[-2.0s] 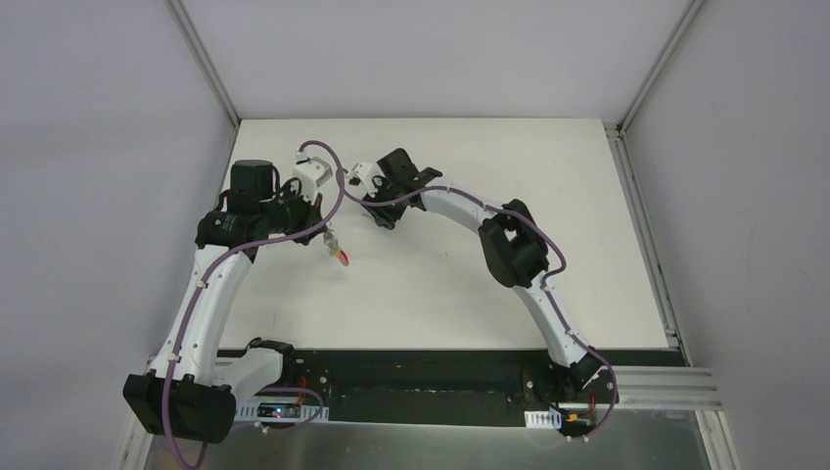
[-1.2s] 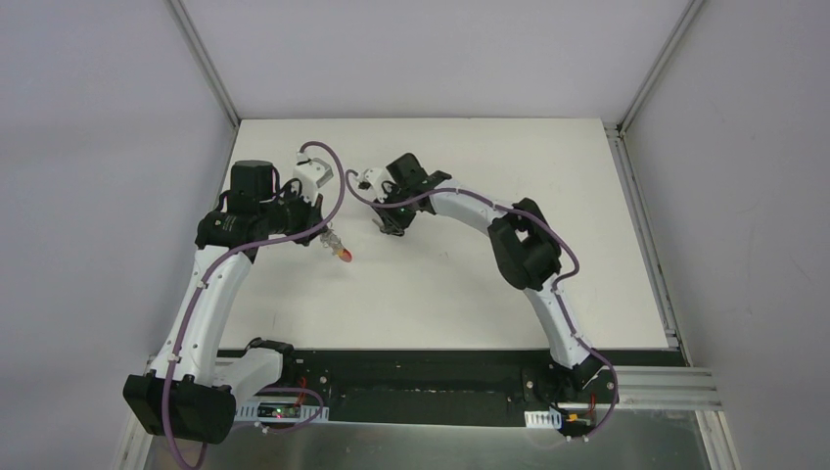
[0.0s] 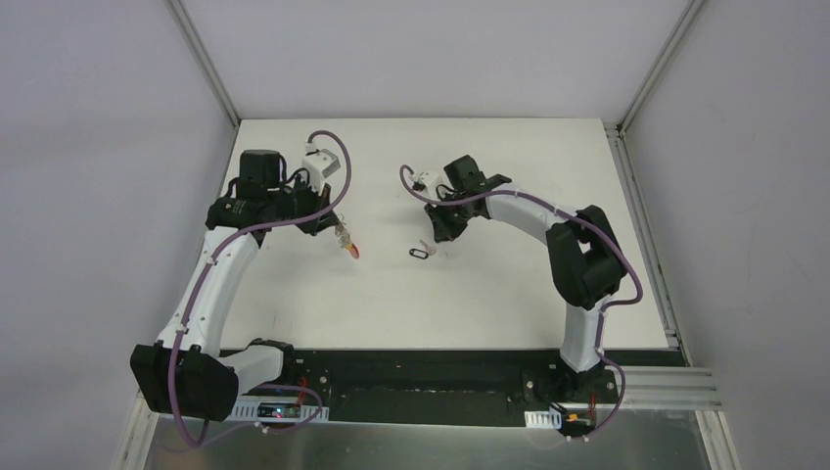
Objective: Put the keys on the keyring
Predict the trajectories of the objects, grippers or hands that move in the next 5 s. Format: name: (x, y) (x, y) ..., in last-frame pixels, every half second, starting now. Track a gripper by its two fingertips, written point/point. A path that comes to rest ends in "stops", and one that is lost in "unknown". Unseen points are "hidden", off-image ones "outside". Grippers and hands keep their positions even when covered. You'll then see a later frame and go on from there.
robot's right gripper: (436, 240)/(436, 240) (424, 249)/(428, 244) (424, 254)/(429, 246) (425, 257)/(427, 252) (425, 256)/(425, 254) (420, 254)/(422, 248) (422, 260)/(424, 254) (422, 261)/(423, 258) (422, 259)/(423, 259) stops

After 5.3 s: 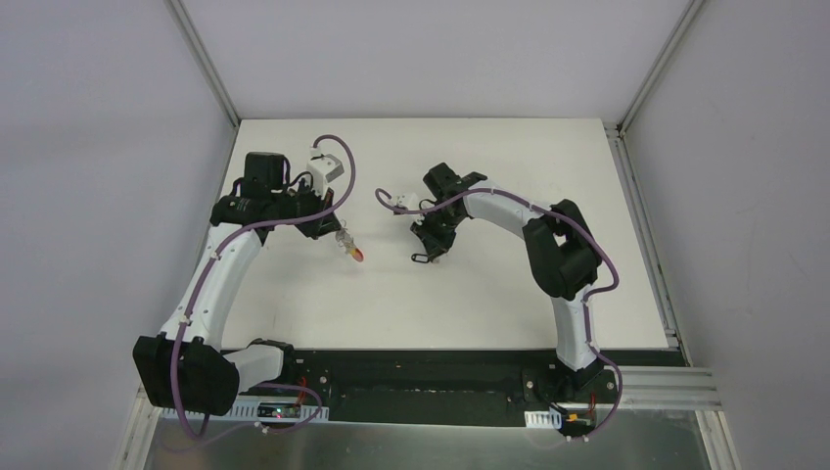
keyring with keys and red tag: (348, 241) (348, 243) (348, 243) (348, 243) (348, 245) (348, 245) (348, 245) (348, 245) (353, 243) (378, 233) (394, 226)
key with black tag: (423, 258) (424, 258) (424, 258) (424, 258) (424, 258) (424, 258) (424, 259) (424, 261) (425, 250) (427, 233) (428, 213)
robot's left gripper: (341, 223)/(342, 224) (341, 223)/(342, 224) (341, 223)/(342, 224) (341, 224)/(342, 224) (341, 226)/(342, 226) (341, 226)/(342, 227) (341, 226)/(342, 227) (341, 226)/(342, 227) (345, 226)/(345, 226) (377, 210)/(378, 210) (391, 204)/(391, 204)
robot's right gripper: (430, 258)/(430, 258) (431, 257)/(431, 256) (430, 258)/(430, 257) (431, 258)/(431, 257) (431, 258)/(431, 257) (431, 258)/(431, 258) (431, 259)/(432, 258) (431, 261)/(431, 261) (429, 248)/(429, 248) (428, 225)/(428, 225) (434, 199)/(434, 199)

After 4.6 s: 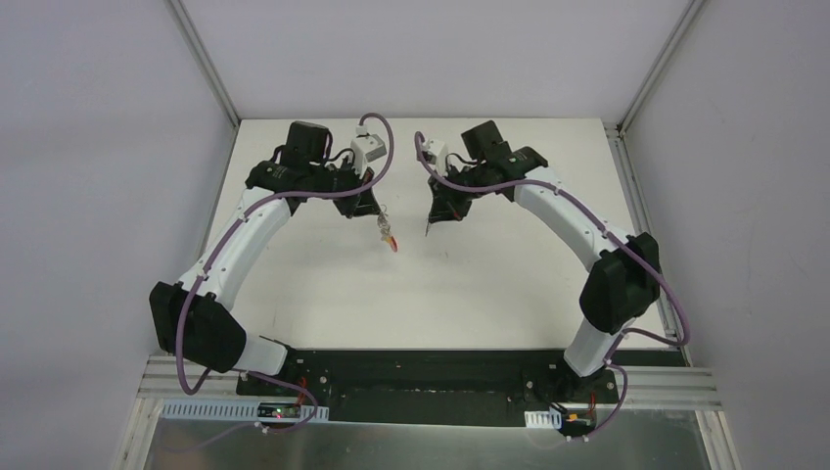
keyring with keys and red tag: (386, 230) (397, 225) (399, 225) (405, 224) (405, 227) (397, 227) (401, 234) (402, 244) stops
key with black tag: (428, 227) (428, 208) (424, 206) (424, 211) (422, 219) (423, 223) (420, 228) (416, 233) stops
robot's left gripper: (381, 208)/(382, 208) (394, 205)/(394, 206) (398, 204)/(399, 205) (402, 200)/(403, 201) (402, 207)/(403, 208) (394, 205)/(395, 206) (401, 214)/(401, 215) (400, 226)/(401, 227) stops
robot's right gripper: (430, 219)/(430, 219) (433, 196)/(433, 196) (429, 194)/(429, 194) (425, 200)/(425, 200) (423, 209)/(423, 209) (427, 212)/(427, 212) (422, 219)/(422, 219) (416, 225)/(416, 225) stops

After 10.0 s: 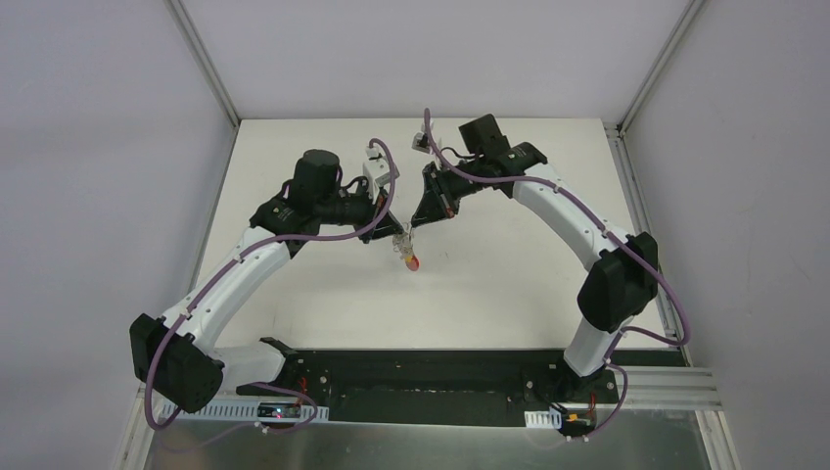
keyring with keys and red tag: (406, 248) (407, 250) (410, 252) (414, 253) (418, 252) (418, 251) (416, 252) (416, 253) (416, 253) (421, 239) (424, 234)
key with black tag: (411, 234) (415, 240) (417, 244) (419, 245) (422, 243) (423, 242) (421, 244) (421, 244) (421, 244) (426, 232) (428, 227)
robot's left gripper: (405, 228)/(405, 228) (406, 229)/(406, 230) (409, 230)/(409, 231) (416, 227)/(416, 228) (419, 225)/(419, 226) (416, 222)/(418, 229) (414, 220)/(417, 230) (418, 222)/(419, 227) (420, 224)/(420, 225) (422, 210)/(422, 210) (425, 204)/(426, 205)
robot's right gripper: (412, 224)/(412, 224) (411, 232)/(411, 232) (416, 233)/(417, 229) (421, 229)/(422, 224) (422, 230)/(422, 230) (422, 231)/(422, 231) (420, 233)/(420, 233) (420, 233)/(420, 233) (420, 233)/(420, 233) (425, 222)/(426, 219) (428, 218)/(428, 215)

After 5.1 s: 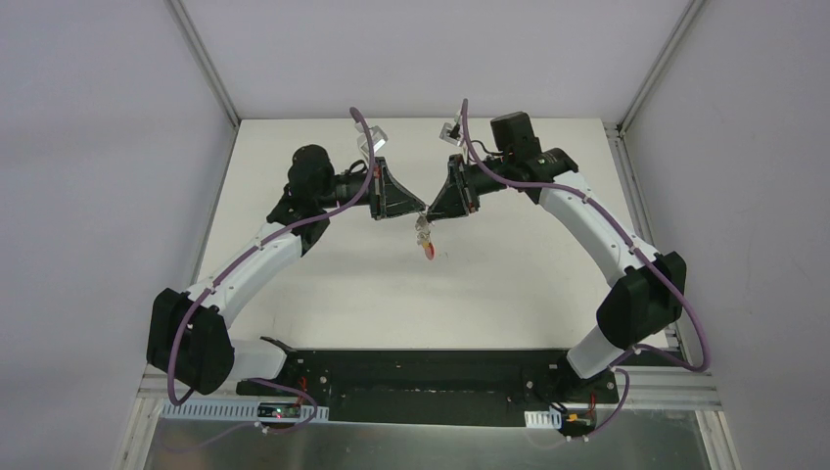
keyring with keys and red tag: (424, 234) (423, 238) (414, 247) (414, 250) (414, 254) (414, 257) (415, 253) (413, 247) stops
key with black tag: (428, 227) (429, 227) (420, 239) (420, 242) (420, 245) (420, 247) (421, 245) stops
robot's left gripper: (426, 203)/(426, 204) (426, 204)/(426, 205) (420, 209)/(422, 215) (415, 223)/(417, 230) (416, 219)/(417, 226) (421, 224)/(422, 230) (420, 228)/(421, 228) (422, 219)/(422, 219) stops
robot's right gripper: (427, 217)/(428, 215) (427, 216)/(427, 216) (422, 229)/(422, 229) (422, 234)/(422, 234) (421, 237)/(421, 237) (421, 239)/(421, 239) (421, 237)/(421, 237) (421, 238)/(422, 237) (425, 235)/(426, 232) (426, 228)/(427, 224) (425, 226)/(425, 226)

